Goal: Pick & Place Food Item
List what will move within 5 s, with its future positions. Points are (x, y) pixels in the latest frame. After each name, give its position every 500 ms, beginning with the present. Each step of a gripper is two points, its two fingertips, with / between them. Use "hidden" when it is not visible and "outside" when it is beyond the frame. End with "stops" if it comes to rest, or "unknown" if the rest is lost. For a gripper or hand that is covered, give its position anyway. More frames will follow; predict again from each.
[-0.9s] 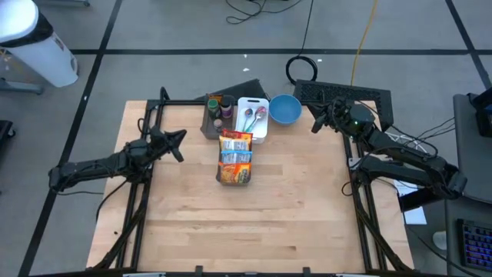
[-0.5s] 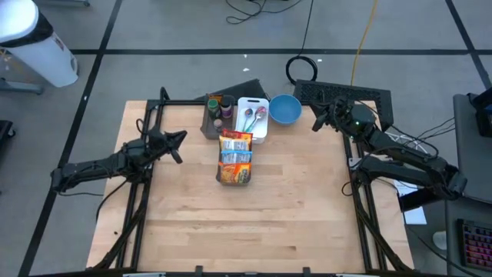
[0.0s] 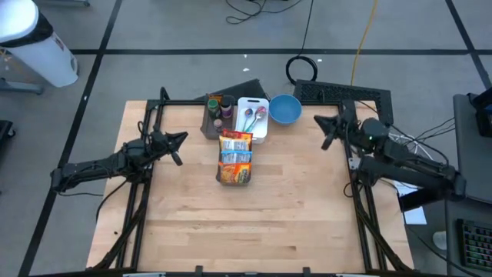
robot's right gripper: (314, 115)/(314, 115) (314, 134)/(314, 134) (312, 145)/(312, 145) (307, 150)/(307, 150) stops

